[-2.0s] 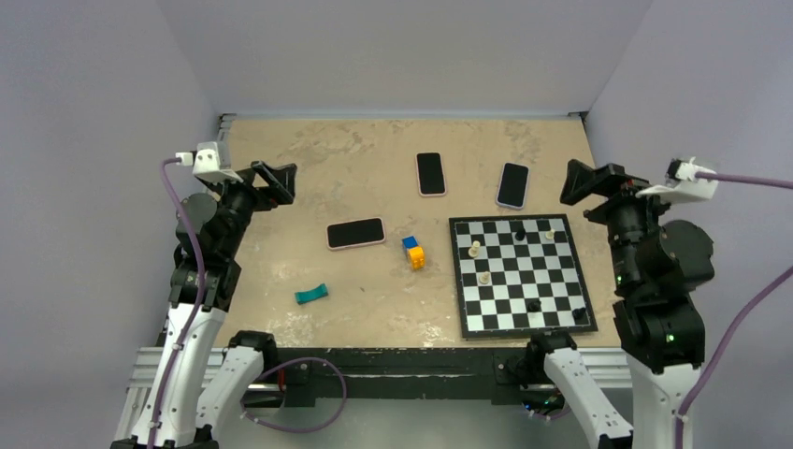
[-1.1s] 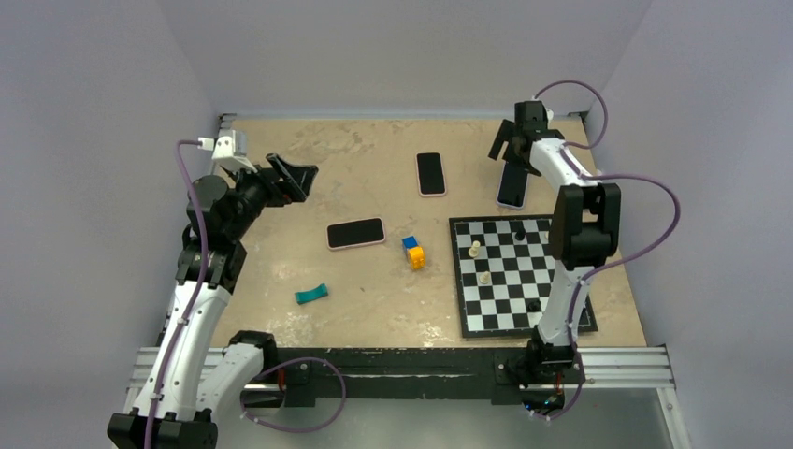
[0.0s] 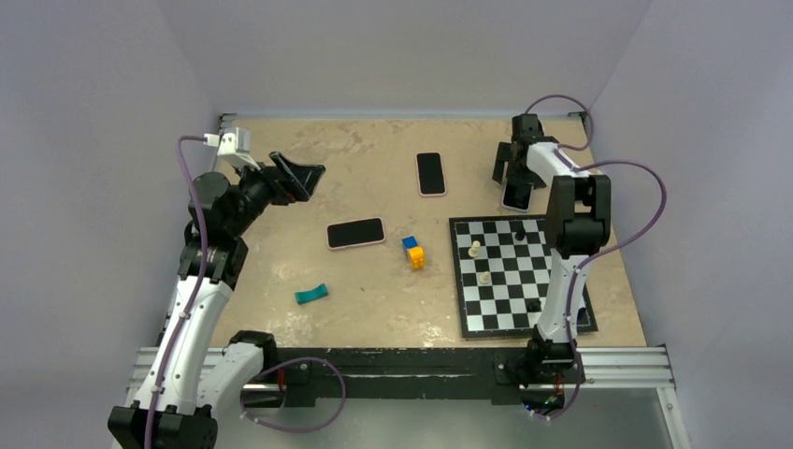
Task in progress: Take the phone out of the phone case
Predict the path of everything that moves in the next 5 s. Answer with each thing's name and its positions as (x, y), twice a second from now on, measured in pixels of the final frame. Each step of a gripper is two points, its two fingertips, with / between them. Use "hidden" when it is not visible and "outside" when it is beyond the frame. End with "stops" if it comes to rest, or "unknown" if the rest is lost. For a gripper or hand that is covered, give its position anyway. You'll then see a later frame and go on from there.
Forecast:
black smartphone: (518, 189) (518, 188) (519, 186) (496, 166) (438, 173) (397, 195) (402, 198) (418, 207) (415, 201) (408, 194) (401, 186)
lavender phone case: (518, 189) (518, 188) (519, 186) (496, 166) (438, 173) (397, 195) (402, 198) (418, 207) (415, 201) (408, 194) (401, 186)
robot's left gripper: (293, 167)/(322, 166) (295, 167)/(324, 165) (305, 170)/(333, 168) (327, 178)/(353, 181) (382, 210)/(402, 218) (384, 212)/(394, 216) (391, 214)/(394, 216) (404, 222)/(405, 224) (408, 222)/(409, 224) (395, 214)/(396, 215) (395, 207)/(396, 209)
robot's right gripper: (504, 182)/(536, 187) (504, 185)/(533, 190) (509, 184)/(531, 188) (504, 143)/(526, 152) (404, 181)/(422, 193) (387, 187)/(404, 200) (396, 190)/(422, 196) (429, 202)/(445, 191) (422, 213)/(427, 200) (400, 233)/(401, 222) (389, 227)/(389, 222)

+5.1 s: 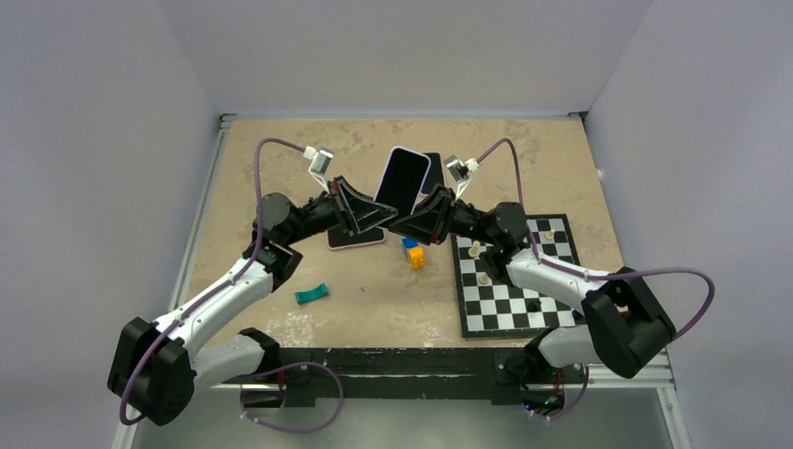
black smartphone: (400, 185) (396, 194) (391, 217) (390, 224) (385, 226) (374, 227) (373, 224) (369, 227) (368, 229) (367, 224) (359, 211)
lavender phone case: (400, 185) (396, 194) (391, 217) (390, 224) (385, 226) (374, 227) (373, 224) (369, 227) (368, 229) (367, 224) (359, 211)
robot's left gripper: (396, 208)/(396, 209) (391, 196)/(397, 202) (393, 203)/(397, 209) (393, 207)/(395, 211) (396, 203)/(397, 205) (378, 201)/(380, 201) (380, 198)/(381, 199) (379, 201)/(380, 201) (377, 202)/(378, 203) (382, 198)/(383, 197) (381, 187)/(381, 184)
robot's right gripper: (389, 225)/(388, 221) (390, 236)/(390, 235) (391, 251)/(391, 249) (391, 256)/(391, 254) (390, 259)/(390, 253) (390, 254)/(389, 247) (393, 268)/(390, 262) (387, 275)/(383, 267) (381, 272)/(381, 271) (380, 267)/(379, 264) (373, 232)/(373, 232)

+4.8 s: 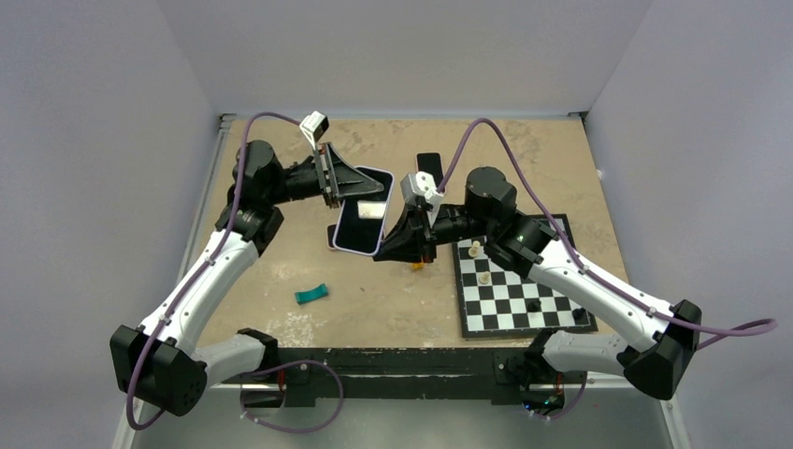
black smartphone: (363, 211) (353, 211) (344, 211) (348, 205) (351, 199) (353, 193) (350, 175) (353, 184) (345, 169) stops
lavender phone case: (363, 211) (353, 211) (344, 211) (348, 205) (351, 199) (353, 193) (350, 175) (353, 184) (345, 169) stops
robot's left gripper: (384, 191)/(384, 189) (374, 188)/(374, 187) (354, 183)/(355, 183) (362, 176)/(363, 176) (367, 179)/(368, 179) (375, 171)/(374, 169) (363, 151)/(363, 149) (356, 159)/(356, 157) (347, 138)/(346, 136) (340, 134)/(338, 133) (341, 134)/(339, 133)
robot's right gripper: (373, 252)/(373, 249) (380, 230)/(382, 226) (377, 263)/(378, 246) (364, 258)/(363, 246) (363, 254)/(362, 252) (355, 241)/(354, 238) (365, 216)/(367, 214) (367, 226)/(378, 212) (355, 220)/(367, 207) (345, 204)/(358, 189) (328, 206)/(339, 192)

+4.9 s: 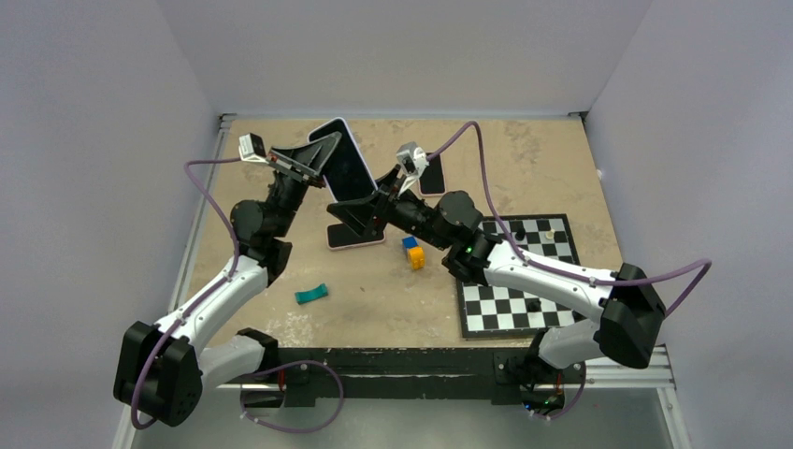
black smartphone: (343, 162) (336, 169) (333, 172) (337, 179) (347, 181) (354, 181) (349, 170) (344, 158) (349, 171) stops
lavender phone case: (343, 162) (336, 169) (333, 172) (337, 179) (347, 181) (354, 181) (349, 170) (344, 158) (349, 171) stops
robot's left gripper: (341, 134)/(339, 133) (334, 138)/(332, 136) (334, 155)/(331, 150) (333, 150)/(331, 146) (352, 149)/(352, 148) (363, 149)/(363, 148) (362, 148)/(362, 147) (360, 136)/(358, 132) (367, 150)/(366, 148) stops
robot's right gripper: (329, 205)/(340, 191) (324, 208)/(326, 206) (327, 214)/(333, 207) (338, 216)/(351, 197) (369, 257)/(374, 232) (366, 237)/(366, 220) (362, 227)/(362, 225) (353, 209)/(352, 206) (360, 211)/(364, 195) (380, 233)/(378, 218) (371, 222)/(369, 214)

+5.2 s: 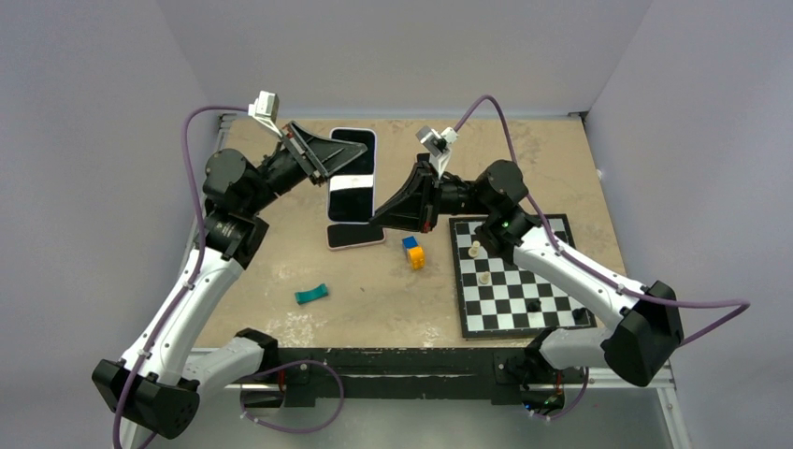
black smartphone: (352, 176) (354, 178) (356, 180) (356, 177) (353, 177) (353, 175) (353, 175) (352, 173) (346, 168) (340, 163) (339, 162)
lavender phone case: (352, 176) (354, 178) (356, 180) (356, 177) (353, 177) (353, 175) (353, 175) (352, 173) (346, 168) (340, 163) (339, 162)
robot's left gripper: (365, 147)/(365, 145) (362, 139)/(360, 136) (369, 150)/(368, 148) (370, 149)/(369, 146) (370, 149)/(368, 147) (360, 135)/(357, 132) (367, 145)/(365, 142) (366, 145)/(365, 143) (365, 144)/(364, 142) (355, 136)/(354, 134) (351, 130)/(348, 127)
robot's right gripper: (369, 220)/(369, 219) (363, 202)/(363, 201) (378, 228)/(381, 216) (372, 222)/(370, 213) (368, 220)/(368, 219) (360, 196)/(361, 192) (360, 230)/(358, 212) (360, 234)/(355, 212) (354, 225)/(353, 220) (350, 216)/(349, 212) (348, 211)/(346, 206)

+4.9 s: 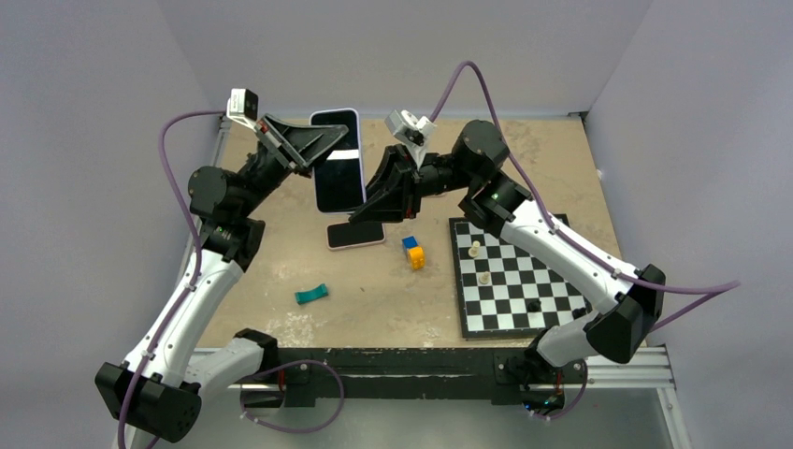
black smartphone: (337, 161) (349, 168) (360, 174) (360, 174) (358, 173) (361, 168) (371, 167) (381, 167) (385, 166) (381, 170) (426, 147)
lavender phone case: (337, 161) (349, 168) (360, 174) (360, 174) (358, 173) (361, 168) (371, 167) (381, 167) (385, 166) (381, 170) (369, 230)
robot's left gripper: (351, 131)/(349, 129) (351, 127)/(348, 124) (368, 145)/(368, 143) (373, 150)/(374, 148) (371, 149)/(372, 147) (369, 144)/(369, 141) (373, 176)/(377, 176) (361, 203)/(371, 221) (364, 198)/(374, 214) (366, 192)/(373, 200) (362, 208)/(364, 208)
robot's right gripper: (348, 213)/(347, 208) (347, 206)/(345, 200) (367, 231)/(376, 216) (389, 218)/(393, 214) (379, 208)/(381, 207) (358, 199)/(363, 197) (367, 193)/(367, 193) (381, 192)/(380, 192) (384, 193)/(383, 193) (380, 194)/(379, 194) (380, 205)/(380, 205)

